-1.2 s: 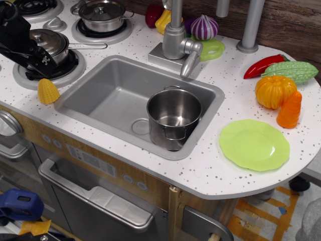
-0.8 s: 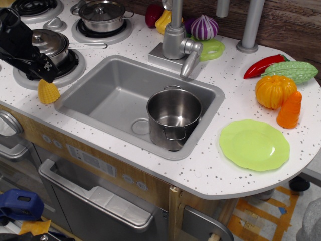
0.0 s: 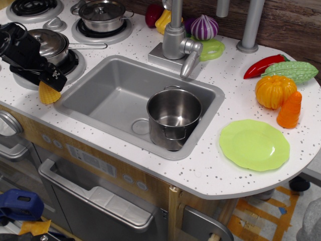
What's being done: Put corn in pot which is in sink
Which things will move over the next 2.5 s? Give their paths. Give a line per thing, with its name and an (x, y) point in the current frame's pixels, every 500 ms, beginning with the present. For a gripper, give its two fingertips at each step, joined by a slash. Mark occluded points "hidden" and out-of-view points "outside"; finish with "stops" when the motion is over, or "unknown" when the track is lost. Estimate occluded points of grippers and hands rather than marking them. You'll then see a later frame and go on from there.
yellow toy corn: (49, 92) (50, 92) (49, 92) (50, 87) (84, 74) (115, 75)
black robot gripper: (61, 89)/(39, 84) (60, 91)/(40, 87) (59, 92)/(39, 88) (60, 88)/(40, 83) (94, 73)/(73, 71) (128, 75)/(104, 73)

